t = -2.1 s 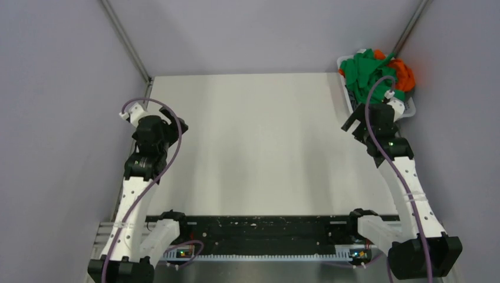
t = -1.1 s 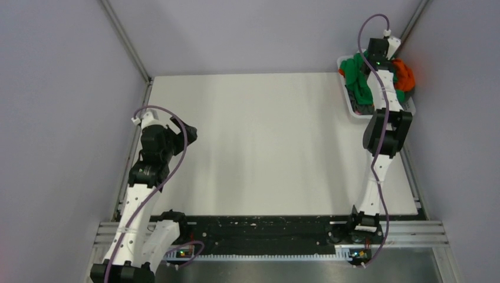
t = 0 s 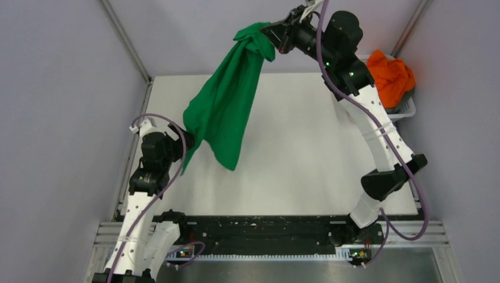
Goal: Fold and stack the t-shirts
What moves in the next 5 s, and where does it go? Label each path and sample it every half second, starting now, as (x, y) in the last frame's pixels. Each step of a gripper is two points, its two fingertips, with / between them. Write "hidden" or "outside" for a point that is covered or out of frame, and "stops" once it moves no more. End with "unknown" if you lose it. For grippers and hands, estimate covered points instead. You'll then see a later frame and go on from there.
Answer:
green t-shirt: (225, 100) (264, 154) (264, 154) (264, 154) (264, 154) (264, 150) (261, 133) (259, 118) (268, 128) (275, 135) (275, 132)
robot's left gripper: (175, 148)/(192, 134) (182, 159)/(198, 145) (216, 139)/(234, 133) (231, 132)/(245, 132) (240, 132)/(240, 132) (237, 129)/(237, 129) (219, 96)/(219, 96) (164, 87)/(164, 87) (194, 62)/(194, 62) (200, 122)/(220, 118) (216, 110)/(234, 105)
robot's right gripper: (260, 27)/(260, 27) (312, 129)/(331, 130) (310, 129)/(332, 131) (311, 141)/(334, 141) (312, 140)/(332, 141) (319, 137)/(320, 137) (314, 103)/(315, 103) (346, 84)/(346, 84) (322, 62)/(322, 62) (288, 123)/(308, 121) (298, 143)/(319, 144)

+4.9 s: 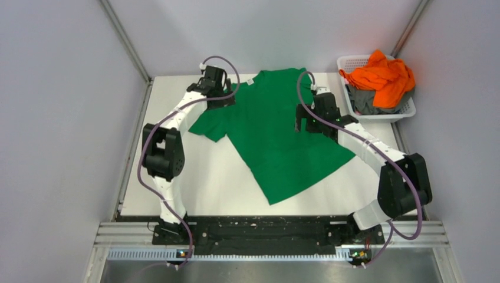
green t-shirt: (275, 131) (275, 132) (270, 135) (269, 135) (268, 134) (268, 134) (268, 134) (268, 134) (255, 134) (230, 137) (227, 154)
robot's left gripper: (210, 108)/(230, 103) (217, 124)/(234, 118) (221, 173)/(240, 165) (199, 184)/(219, 175) (204, 200)/(217, 193) (217, 194)/(217, 194) (215, 189)/(215, 189) (213, 187)/(213, 187) (206, 138)/(206, 138) (148, 90)/(148, 90) (83, 72)/(83, 72)
robot's right gripper: (295, 126)/(317, 126) (298, 150)/(319, 153) (281, 114)/(300, 116) (313, 121)/(335, 129) (320, 139)/(342, 148) (326, 146)/(347, 156) (330, 166)/(346, 174) (332, 166)/(336, 168) (335, 142)/(336, 142) (367, 87)/(368, 87) (394, 87)/(394, 87)

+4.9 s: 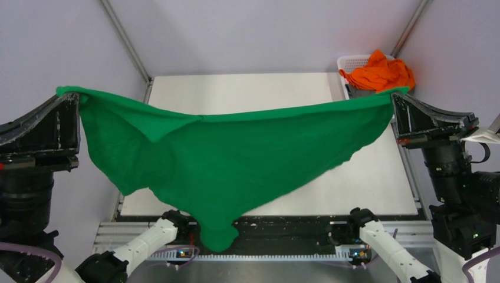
green t-shirt: (219, 152) (247, 162) (261, 170) (262, 167) (263, 171) (265, 176) (265, 180) (265, 180) (264, 176) (260, 156) (258, 141)
robot's left gripper: (75, 83)/(75, 83) (180, 50)/(180, 50) (216, 94)/(216, 94) (217, 98)/(217, 98) (208, 122)/(208, 122) (207, 152)/(207, 152) (210, 186)/(213, 184) (206, 171)/(227, 161) (212, 148)/(227, 136) (213, 124)/(226, 111) (209, 107)/(223, 95)
robot's right gripper: (396, 88)/(396, 88) (367, 85)/(367, 85) (323, 114)/(323, 114) (320, 108)/(321, 108) (329, 112)/(329, 112) (331, 118)/(331, 118) (332, 136)/(335, 136) (318, 135)/(341, 138) (300, 136)/(320, 141) (303, 115)/(320, 124) (304, 108)/(322, 116)

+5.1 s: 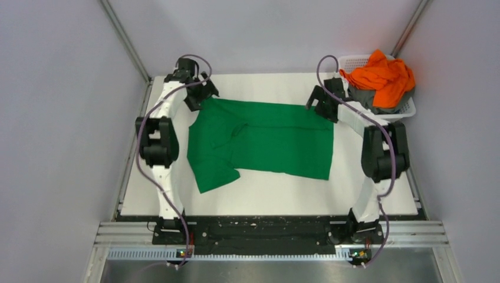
green t-shirt: (258, 140) (258, 140) (258, 140) (258, 140) (259, 140) (260, 138) (261, 134) (262, 131) (262, 126) stops
robot's left gripper: (202, 108)/(218, 96) (189, 175)/(206, 163) (198, 195)/(208, 188) (202, 193)/(207, 190) (206, 189)/(206, 189) (210, 172)/(210, 172) (215, 158)/(215, 158) (219, 122)/(219, 122) (212, 101)/(212, 101) (204, 97)/(218, 87) (208, 112)/(223, 100)
robot's right gripper: (308, 109)/(326, 117) (322, 141)/(342, 150) (322, 142)/(342, 150) (325, 145)/(346, 154) (317, 166)/(336, 171) (319, 177)/(328, 180) (322, 173)/(322, 173) (320, 148)/(320, 148) (324, 136)/(324, 136) (319, 125)/(329, 130) (306, 112)/(324, 118)

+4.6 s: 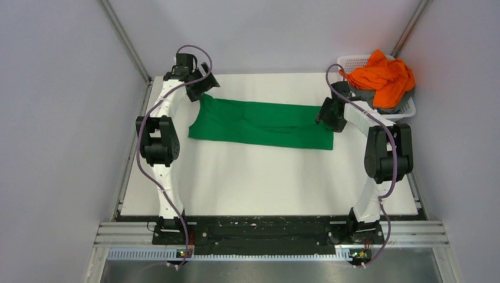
green t-shirt: (262, 124) (266, 125) (270, 127) (264, 132) (257, 134) (257, 134) (257, 136) (258, 137) (257, 126) (255, 116) (255, 112)
robot's left gripper: (203, 97)/(218, 86) (211, 115)/(226, 103) (228, 109)/(240, 96) (254, 91)/(264, 80) (235, 93)/(250, 82) (226, 179)/(243, 173) (240, 189)/(241, 189) (237, 194)/(237, 194) (243, 154)/(243, 154) (239, 118)/(239, 118) (235, 108)/(237, 107)
robot's right gripper: (319, 124)/(331, 130) (301, 110)/(319, 115) (282, 122)/(299, 124) (250, 171)/(266, 165) (265, 165)/(284, 158) (274, 185)/(292, 181) (280, 191)/(288, 189) (285, 199)/(285, 199) (275, 163)/(275, 163) (276, 132)/(276, 132) (274, 119)/(275, 119)

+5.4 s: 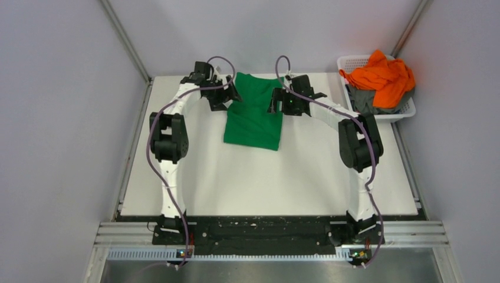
green t-shirt: (255, 112) (255, 112) (255, 112) (254, 132) (252, 147) (253, 139) (254, 127) (257, 121) (256, 118) (251, 115) (235, 109)
robot's left gripper: (227, 109)/(242, 101) (219, 147)/(232, 140) (226, 142)/(229, 141) (226, 152)/(226, 152) (221, 168)/(221, 168) (226, 131)/(226, 131) (231, 106)/(231, 106) (239, 100)/(241, 99) (228, 107)/(243, 100) (237, 115)/(246, 113) (223, 109)/(223, 109)
robot's right gripper: (267, 112)/(285, 114) (270, 148)/(288, 149) (269, 148)/(280, 149) (274, 157)/(274, 157) (274, 177)/(274, 177) (278, 146)/(279, 147) (279, 120)/(279, 120) (284, 111)/(286, 112) (283, 105)/(299, 110) (293, 122)/(312, 125) (308, 122)/(330, 126)

